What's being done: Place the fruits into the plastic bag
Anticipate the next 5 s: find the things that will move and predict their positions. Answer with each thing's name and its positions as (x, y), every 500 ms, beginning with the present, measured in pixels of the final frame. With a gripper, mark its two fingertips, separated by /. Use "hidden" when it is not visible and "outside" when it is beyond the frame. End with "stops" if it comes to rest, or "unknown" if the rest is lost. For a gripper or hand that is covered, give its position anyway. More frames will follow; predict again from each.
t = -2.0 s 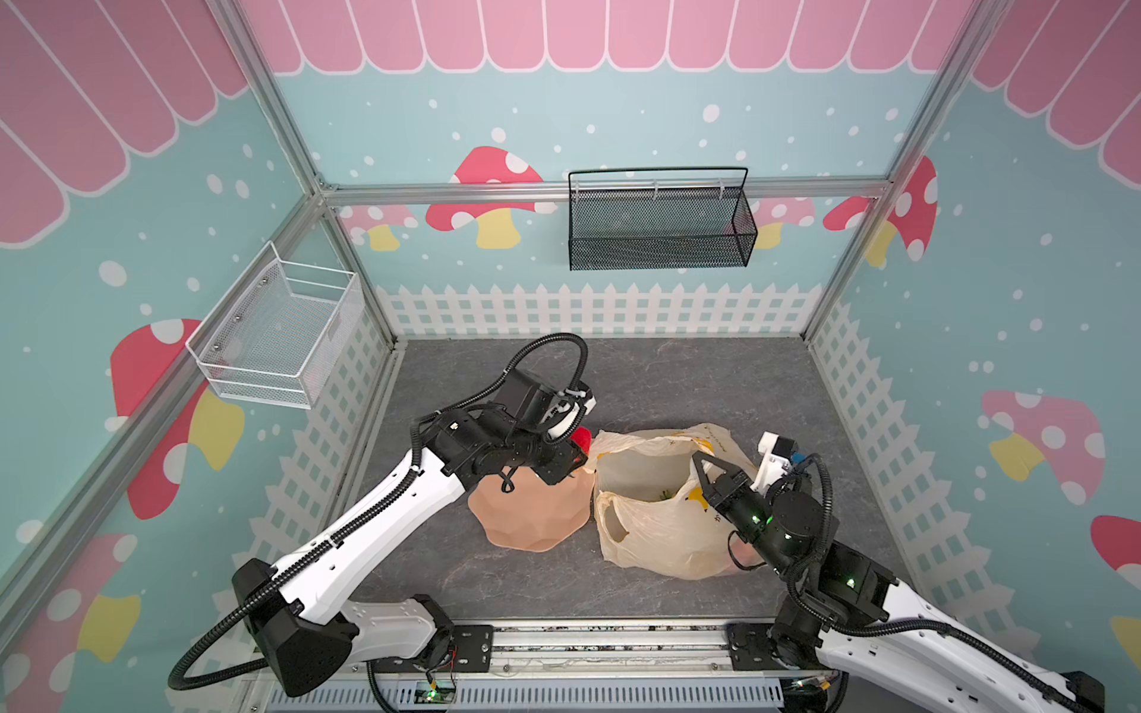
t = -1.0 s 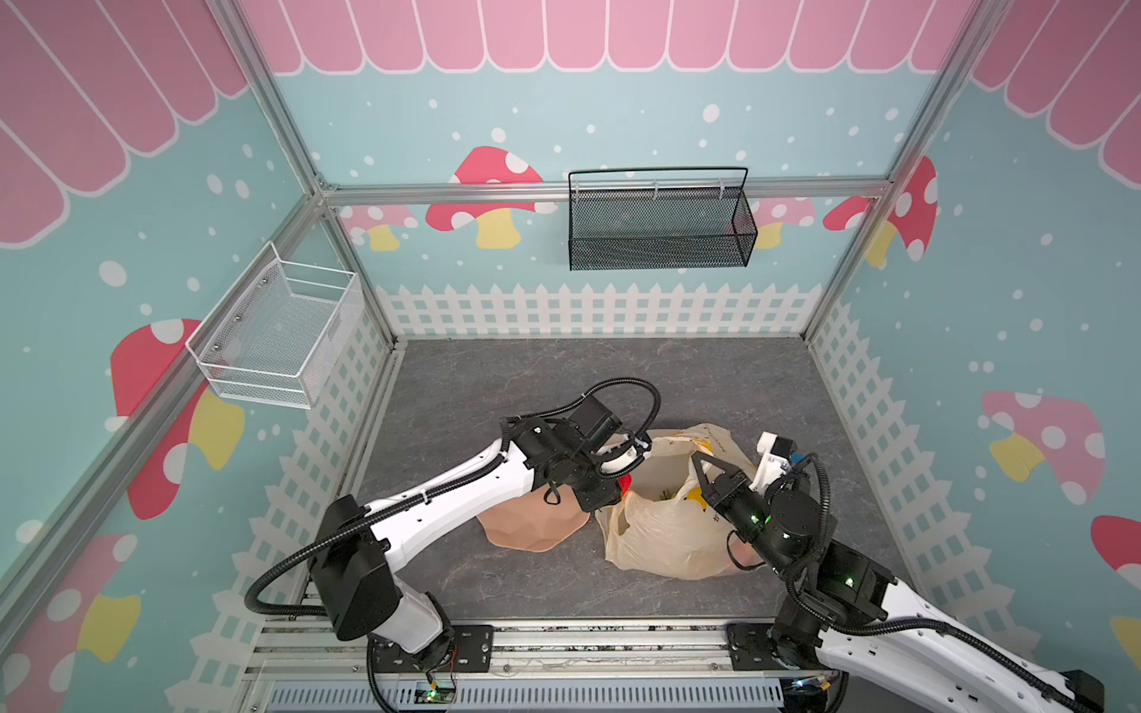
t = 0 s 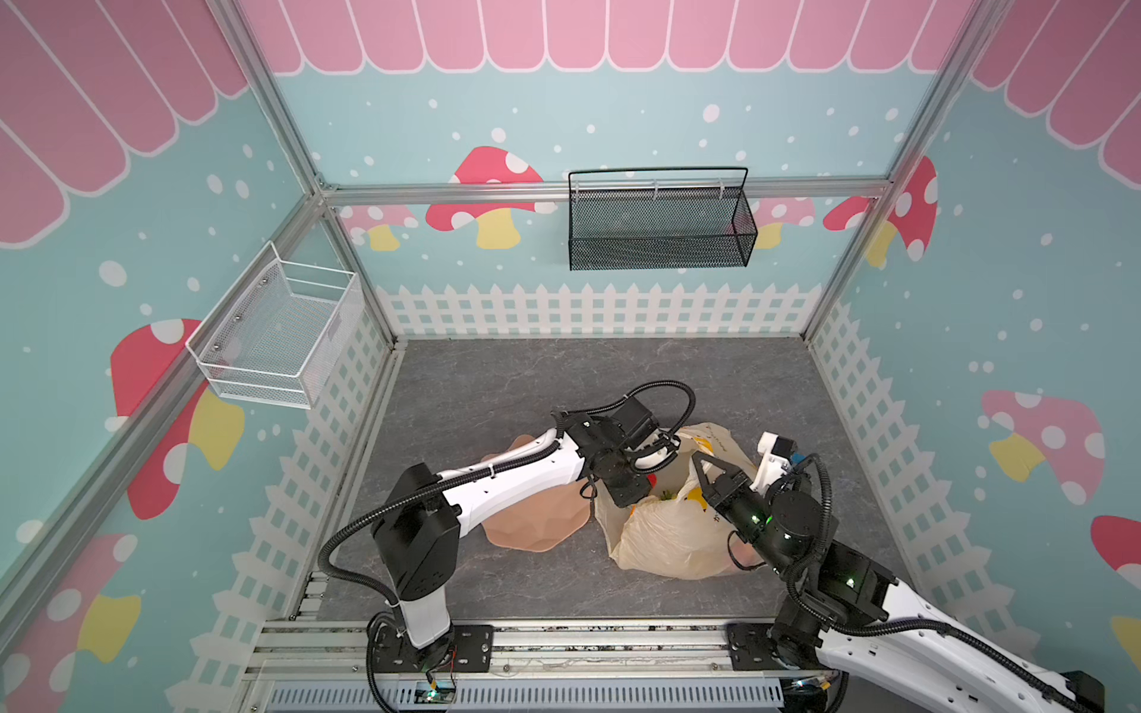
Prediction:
robot's left gripper: (632, 480)/(643, 498) (672, 485)/(686, 499) (702, 511)/(716, 519) (698, 516)/(728, 530) (668, 494)/(700, 505) (630, 483)/(661, 495) (598, 454)/(630, 470) (581, 437)/(614, 467) (606, 437)/(613, 443) (625, 449)/(626, 449) (624, 466)/(625, 466)
robot's right gripper: (694, 455)/(695, 455) (695, 455)/(695, 455) (695, 456)/(696, 456) (695, 457)/(696, 458) (697, 458)/(698, 458) (705, 459)/(705, 460) (703, 465)/(703, 466) (706, 465)/(707, 465) (712, 469)/(713, 470) (732, 482)/(733, 484) (765, 429)/(791, 453)

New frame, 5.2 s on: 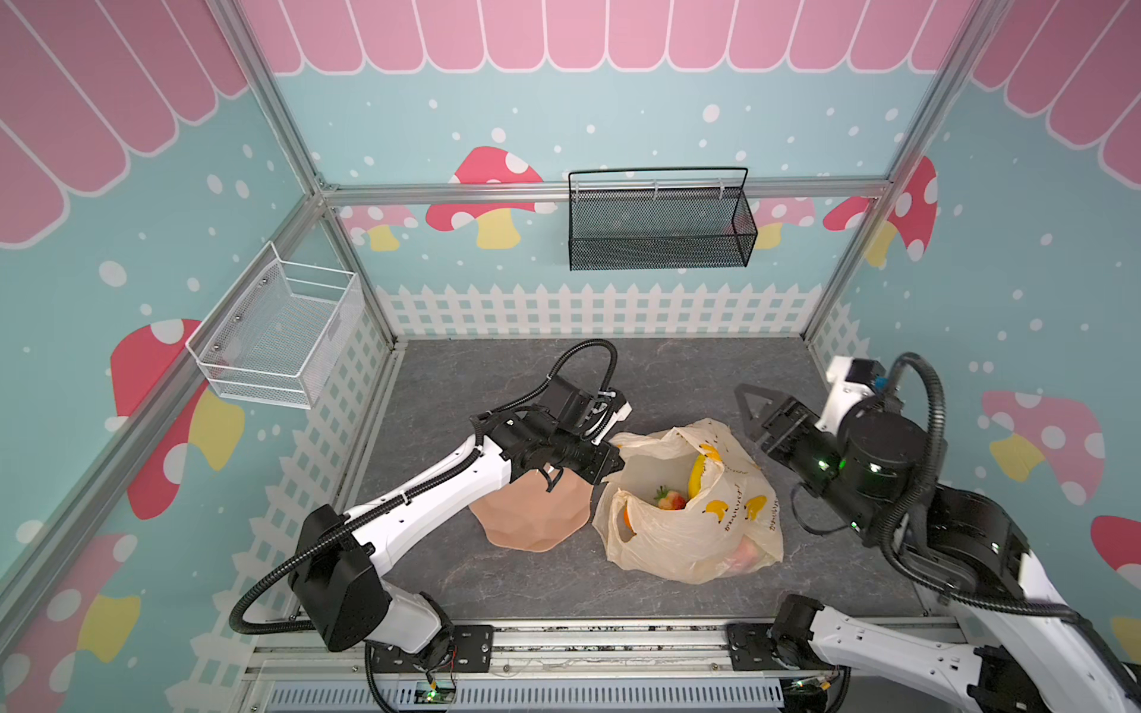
robot's left gripper: (622, 465)/(622, 466) (609, 463)/(610, 464) (606, 464)/(607, 464) (606, 463)/(606, 463) (606, 462)/(606, 462) (604, 462)/(605, 462) (596, 457)/(597, 458) (584, 453)/(585, 453) (578, 445)/(579, 445) (588, 447)/(589, 447) (590, 441)/(591, 441)
robot's right gripper: (736, 387)/(762, 405) (532, 488)/(568, 495) (554, 504)/(585, 522) (574, 536)/(609, 551) (581, 516)/(614, 535) (592, 507)/(623, 527) (584, 507)/(620, 526) (594, 521)/(630, 540) (630, 538)/(673, 557) (663, 541)/(666, 542) (643, 511)/(661, 521)

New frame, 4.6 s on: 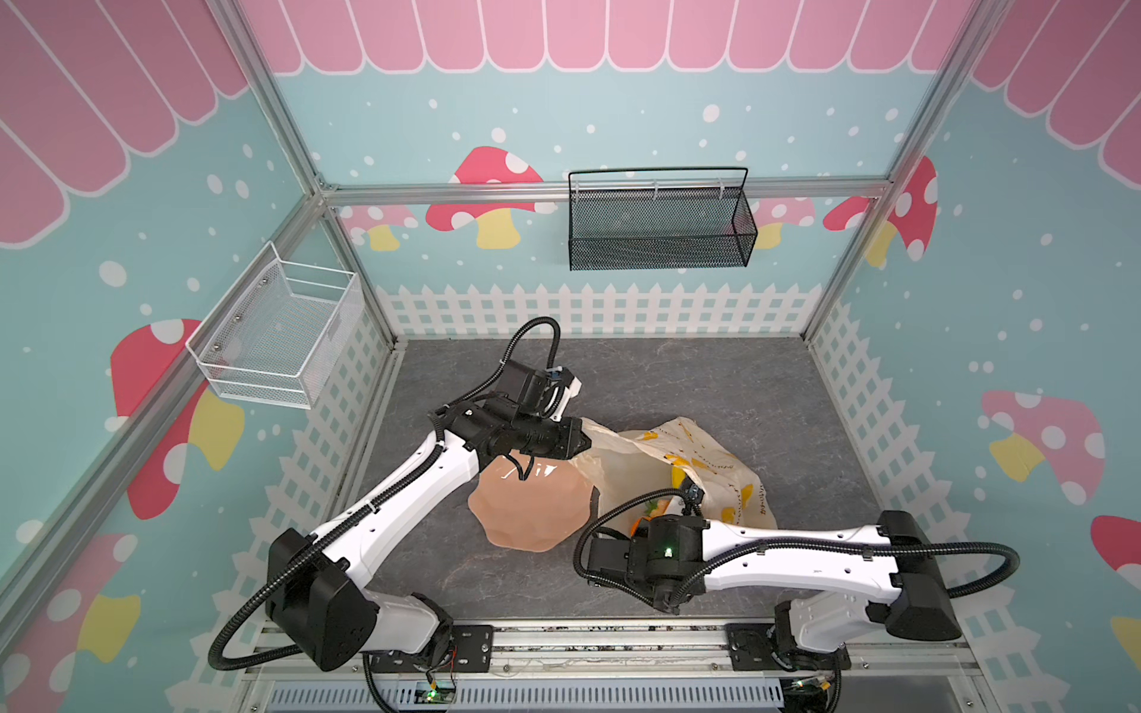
cream plastic bag: (674, 503) (670, 499) (667, 496) (666, 494) (668, 496) (670, 497) (663, 481) (657, 463) (655, 448) (649, 441) (637, 446)
orange fruit: (642, 524) hidden hidden hidden hidden (658, 513) (648, 491) (639, 470) (636, 460) (635, 455) hidden
strawberry with green leaves: (658, 510) (656, 506) hidden hidden hidden hidden hidden hidden hidden (631, 447) (622, 453)
robot's left gripper: (589, 445)/(590, 445) (591, 441)/(592, 441) (587, 424)/(588, 424) (591, 427)/(592, 427) (588, 426)/(589, 426) (592, 427)/(592, 427) (590, 423)/(591, 423) (607, 331)/(608, 331) (614, 292)/(615, 291) (611, 318)/(612, 318) (597, 331)/(615, 326)
robot's right gripper: (661, 535)/(664, 536) (637, 510)/(664, 526) (608, 493)/(645, 501) (579, 502)/(614, 486) (596, 522)/(623, 499) (610, 532)/(632, 511) (617, 511)/(618, 510) (685, 420)/(687, 419) (686, 412)/(688, 411) (677, 451)/(679, 451) (664, 468)/(680, 463)

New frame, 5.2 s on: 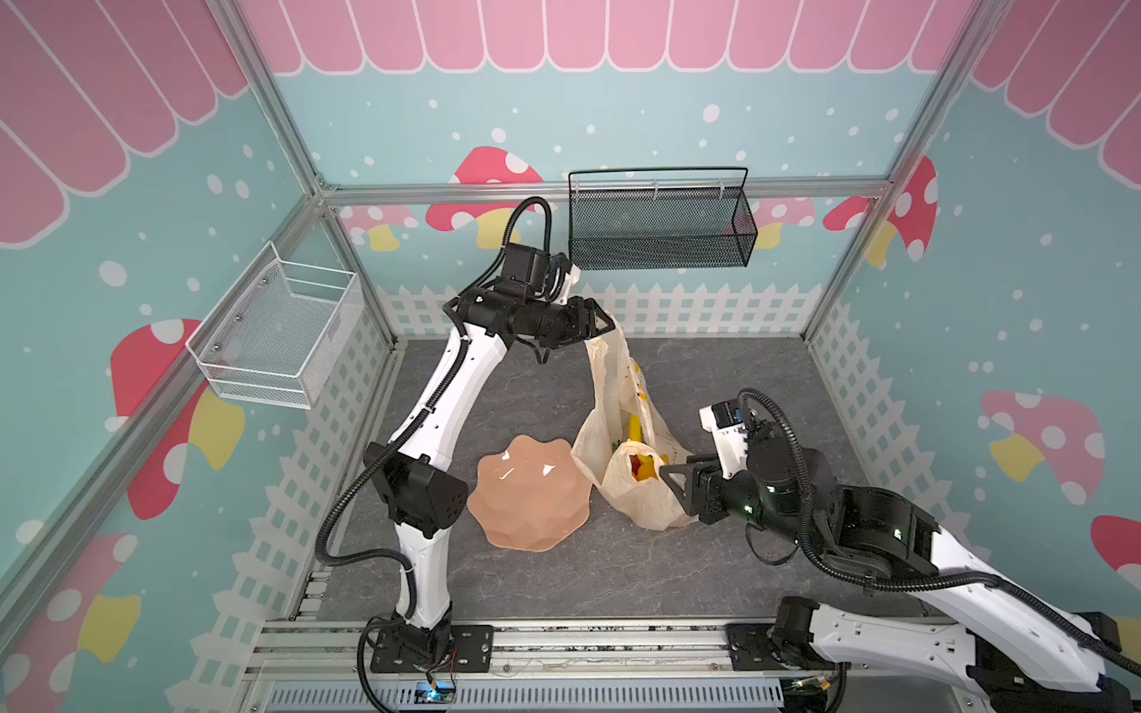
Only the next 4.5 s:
cream plastic bag: (635, 446) (622, 451) (615, 460) stops
yellow banana: (635, 433) (616, 476) (601, 490) hidden hidden hidden hidden hidden hidden hidden
robot's left gripper: (587, 334)/(612, 326) (538, 345)/(575, 330) (493, 364)/(528, 346) (451, 370)/(488, 350) (424, 410)/(466, 396) (435, 437)/(476, 431) (441, 423)/(481, 421) (450, 417)/(490, 418) stops
robot's right gripper: (661, 470)/(687, 461) (665, 464)/(707, 451) (685, 445)/(734, 441) (689, 404)/(739, 414) (721, 373)/(767, 382) (743, 413)/(789, 418) (750, 425)/(799, 428) stops

